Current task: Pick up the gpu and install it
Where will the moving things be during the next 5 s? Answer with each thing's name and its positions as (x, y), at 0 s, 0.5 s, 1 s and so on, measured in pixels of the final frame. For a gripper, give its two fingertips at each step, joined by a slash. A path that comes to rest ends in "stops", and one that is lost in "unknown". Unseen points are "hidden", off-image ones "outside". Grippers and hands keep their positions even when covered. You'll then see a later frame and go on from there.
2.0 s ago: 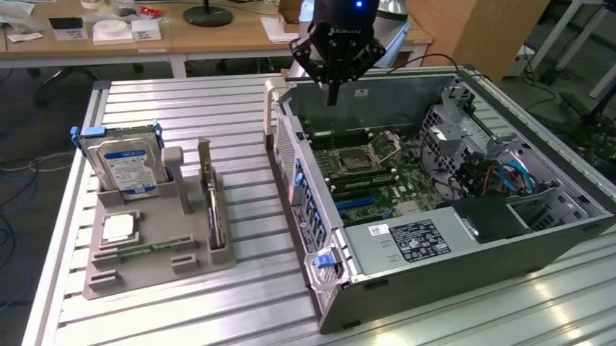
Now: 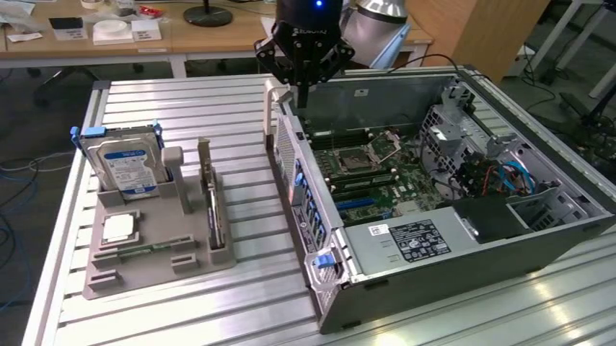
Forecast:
gripper: (300, 103)/(300, 103) (291, 104)/(291, 104) (282, 105)/(282, 105) (272, 106)/(272, 106) (261, 106)/(261, 106) (251, 107)/(250, 107) (238, 109)/(238, 109) (223, 111)/(223, 111) (208, 113)/(208, 113) (193, 115)/(192, 115) (183, 116)/(182, 116)

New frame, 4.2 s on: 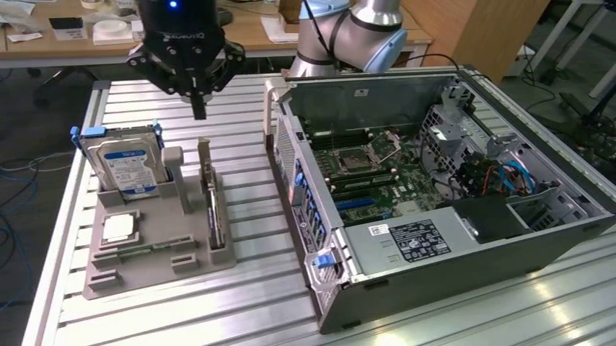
gripper: (202, 114)/(202, 114) (188, 116)/(187, 116) (181, 117)/(181, 117) (181, 117)/(181, 117) (181, 117)/(181, 117) (182, 117)/(180, 117) (190, 116)/(172, 117) (194, 115)/(168, 117) (194, 117)/(168, 118) (198, 121)/(164, 123) (204, 124)/(162, 127)

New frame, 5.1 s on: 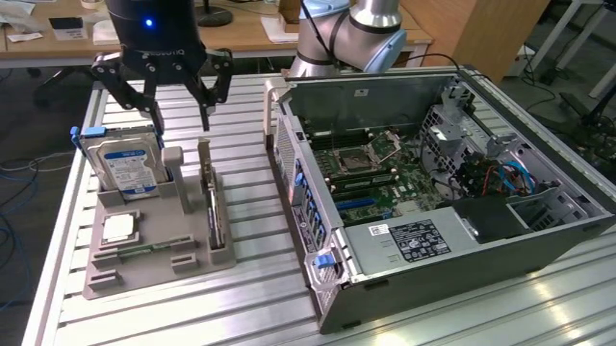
gripper: (204, 125)/(163, 128) (205, 131)/(164, 135) (206, 138)/(166, 143) (207, 143)/(168, 148) (209, 153)/(170, 158) (211, 158)/(172, 163) (214, 162)/(175, 167) (216, 166)/(178, 171) (218, 171)/(181, 177) stops

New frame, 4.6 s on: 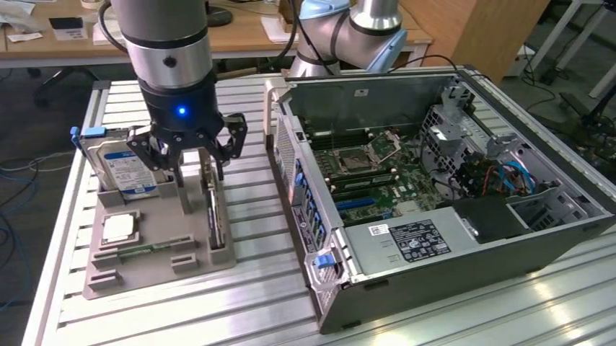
gripper: (218, 175)/(182, 181) (218, 175)/(182, 181) (219, 178)/(183, 183) (221, 182)/(185, 188) (222, 187)/(187, 193) (223, 190)/(188, 197) (224, 194)/(189, 201) (224, 198)/(190, 204) (225, 201)/(192, 208) (226, 205)/(193, 211) (227, 208)/(194, 214)

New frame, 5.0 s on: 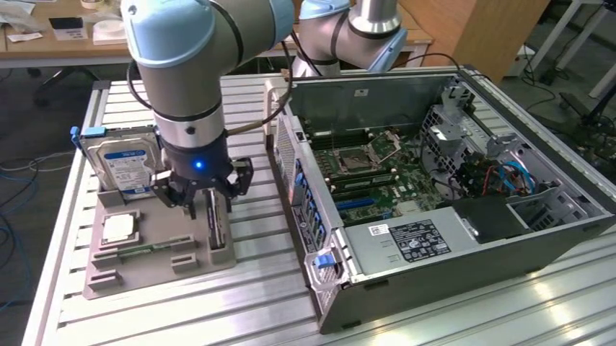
gripper: (227, 208)/(194, 214) (227, 210)/(195, 216) (228, 212)/(196, 218) (228, 212)/(196, 218) (225, 213)/(199, 217) (225, 212)/(199, 216) (225, 212)/(199, 217) (223, 213)/(201, 217) (222, 213)/(203, 217) stops

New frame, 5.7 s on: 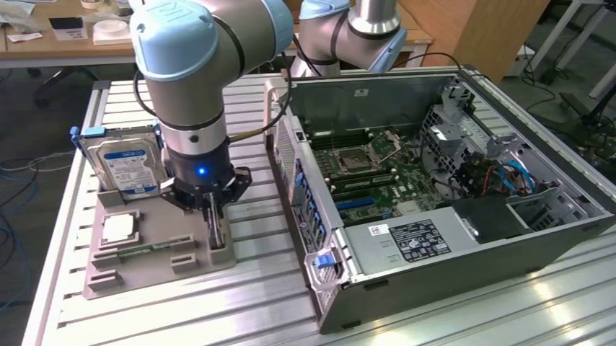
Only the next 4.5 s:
slim graphics card: (212, 198) (211, 195) (210, 191) (208, 186) (207, 181) (206, 175) (205, 170) (204, 165) (203, 162) (202, 158)
gripper: (218, 214)/(207, 216) (218, 210)/(206, 212) (217, 204)/(205, 206) (216, 199)/(204, 201) (215, 193)/(203, 194) (214, 186)/(201, 188) (213, 179)/(200, 181) (213, 177)/(200, 179) (213, 175)/(200, 177) (212, 168)/(198, 170)

